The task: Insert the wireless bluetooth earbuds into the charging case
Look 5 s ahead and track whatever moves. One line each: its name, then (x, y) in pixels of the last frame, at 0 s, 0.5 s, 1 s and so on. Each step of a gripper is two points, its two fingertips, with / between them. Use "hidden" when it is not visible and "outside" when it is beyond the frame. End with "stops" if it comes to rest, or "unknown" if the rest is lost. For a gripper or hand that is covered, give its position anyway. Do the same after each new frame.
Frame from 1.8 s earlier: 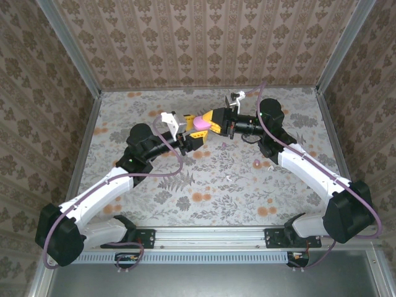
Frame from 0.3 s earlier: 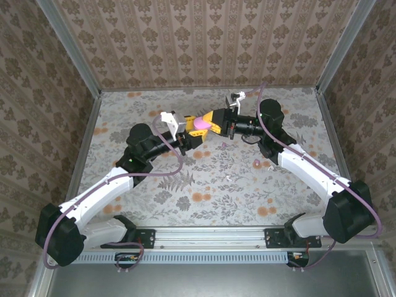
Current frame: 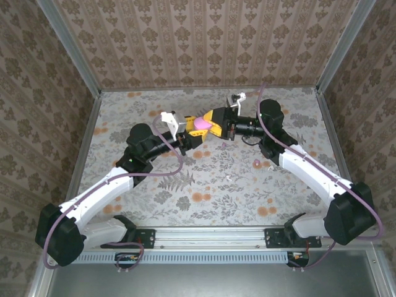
robot's right gripper: (204, 117)/(205, 125) (214, 126)/(219, 128) (210, 131)/(215, 132) (208, 129)/(213, 132) (209, 124)/(214, 128) (211, 118)/(217, 122) (236, 118)/(242, 120) (261, 156)/(267, 158) (256, 160)/(262, 162) (253, 157)/(259, 159) (251, 164)/(256, 166)

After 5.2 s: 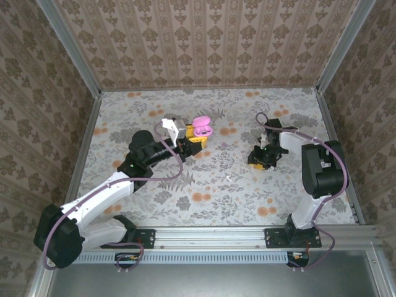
pink earbud: hidden (254, 164) (253, 163) (253, 163) (251, 164) hidden (249, 163) (249, 163) (248, 162) stops
robot's right gripper: (249, 165)/(255, 167) (251, 162)/(257, 164) (251, 161)/(256, 163) (250, 161)/(255, 163) (247, 163)/(253, 165) (240, 165)/(246, 167) (247, 160)/(253, 162) (247, 162)/(252, 163) (245, 163)/(250, 164) (243, 161)/(248, 162) (243, 158)/(249, 159)

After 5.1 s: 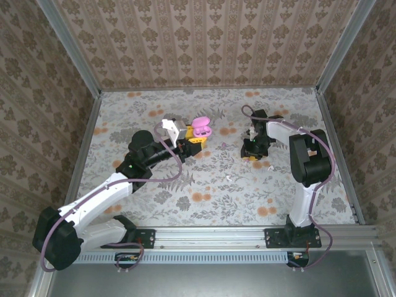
pink charging case: (201, 127) (202, 127) (203, 128) (205, 128) (207, 130) (210, 131) stops
robot's left gripper: (201, 131)/(205, 138) (201, 131)/(205, 138) (201, 130)/(205, 138) (204, 133)/(209, 139) (209, 138)/(214, 144) stops
robot's right gripper: (243, 158)/(249, 159) (242, 160)/(247, 161) (243, 160)/(247, 160) (243, 145)/(248, 145) (235, 131)/(240, 130) (223, 135)/(228, 134) (220, 135)/(225, 134) (218, 133)/(222, 131) (217, 134)/(222, 133) (214, 135)/(221, 133) (223, 132)/(231, 130)

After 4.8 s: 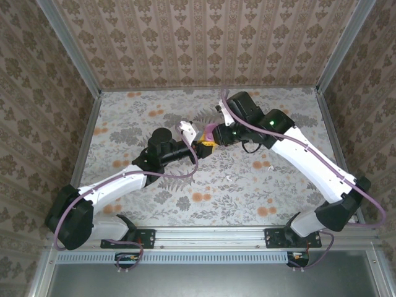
pink charging case: (212, 132) (210, 130) (203, 130) (202, 130) stops
pink earbud: hidden (214, 134) (208, 134) (206, 134) stops
pink earbud: (224, 145) (224, 145) (224, 145) (224, 145) (224, 145) hidden hidden (236, 161) hidden hidden (235, 162)
robot's left gripper: (211, 136)/(216, 143) (209, 134)/(213, 140) (201, 133)/(206, 140) stops
robot's right gripper: (216, 136)/(223, 133) (238, 122)/(245, 123) (227, 139)/(233, 140) (222, 142)/(229, 143) (221, 145)/(226, 145) (224, 148)/(228, 147) (234, 164)/(239, 162) (236, 159)/(244, 157) (229, 162)/(237, 163) stops

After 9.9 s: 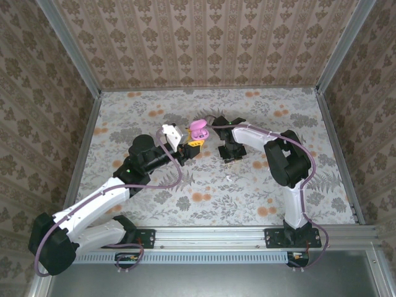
robot's left gripper: (197, 133)/(203, 140) (197, 133)/(202, 140) (197, 132)/(203, 139) (199, 130)/(205, 137) (202, 129)/(207, 135) stops
robot's right gripper: (230, 161)/(235, 160) (231, 160)/(234, 159) (232, 151)/(236, 151) (233, 133)/(237, 134) (222, 127)/(226, 128) (206, 128)/(210, 129) (201, 128)/(206, 129) stops

